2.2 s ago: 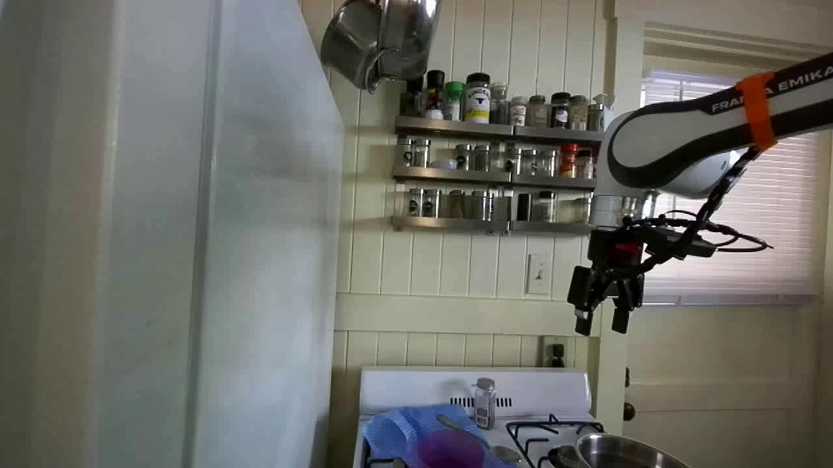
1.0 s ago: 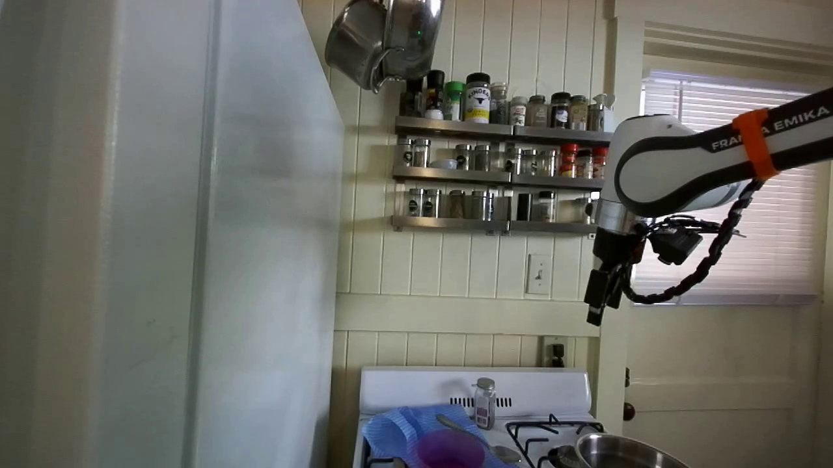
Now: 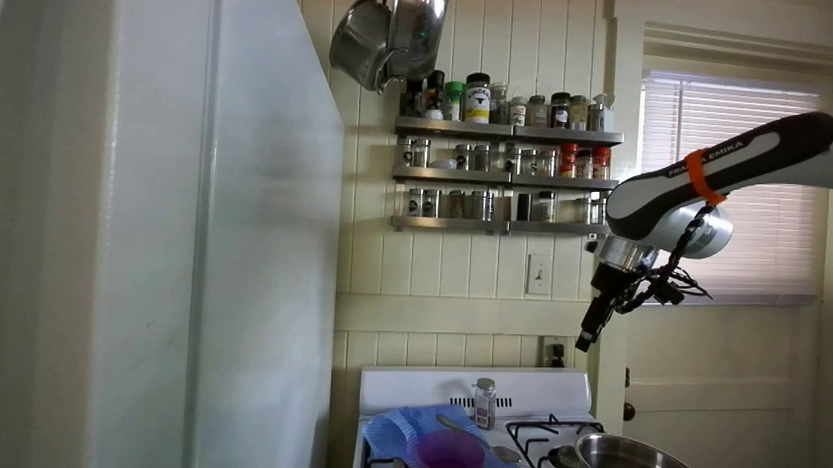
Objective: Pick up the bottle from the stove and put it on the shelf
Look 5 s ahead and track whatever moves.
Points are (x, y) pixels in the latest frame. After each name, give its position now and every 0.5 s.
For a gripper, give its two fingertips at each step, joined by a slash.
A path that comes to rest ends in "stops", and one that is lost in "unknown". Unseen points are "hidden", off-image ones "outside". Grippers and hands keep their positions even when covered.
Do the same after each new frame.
gripper: (590, 342)/(582, 351) (574, 358)/(566, 366) (530, 376)/(521, 390) (517, 377)/(507, 392) (507, 373)/(494, 393) (510, 375)/(497, 393) (525, 382)/(517, 397) (528, 397)/(521, 412) (525, 394)/(518, 409) (514, 393)/(508, 408) (498, 400)/(493, 415)

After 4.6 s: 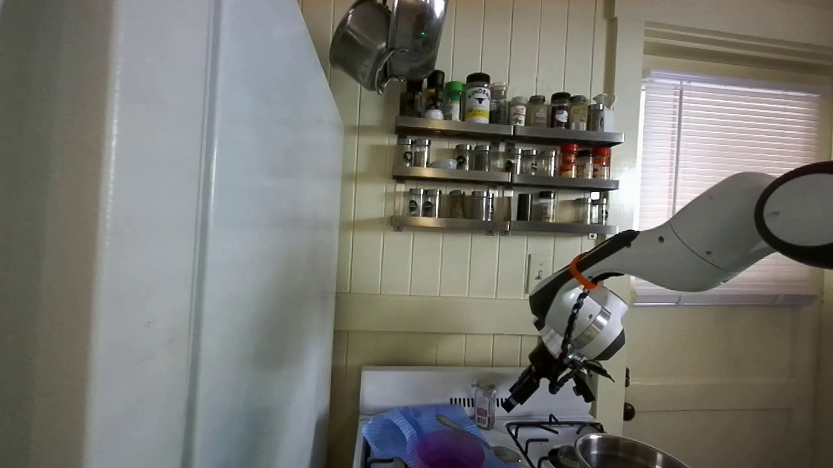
small clear spice bottle with silver cap: (484, 403) (484, 403) (484, 403) (484, 403) (484, 403) (493, 398) (503, 392) (524, 385) (553, 375) (576, 376) (566, 366)
gripper: (512, 395)/(506, 410) (496, 400)/(490, 416) (491, 398)/(485, 413) (490, 399)/(485, 413) (488, 400)/(483, 413) (475, 404)/(472, 413) (491, 399)/(486, 406) (522, 376)/(512, 381) (553, 373)/(538, 376) (585, 383)/(567, 383) (573, 373)/(553, 371)

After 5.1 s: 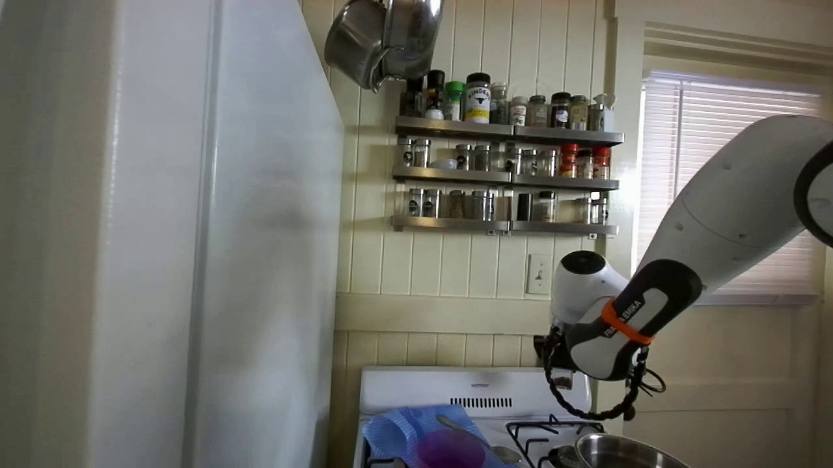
gripper: (571, 370)/(551, 367) (568, 353)/(547, 352) (570, 319)/(550, 319) (563, 259)/(544, 259) (563, 237)/(544, 235) (561, 230)/(542, 228) (576, 200)/(557, 198) (555, 203)/(537, 201) (541, 201)/(524, 201) (533, 197)/(516, 197) (529, 197)/(512, 197)

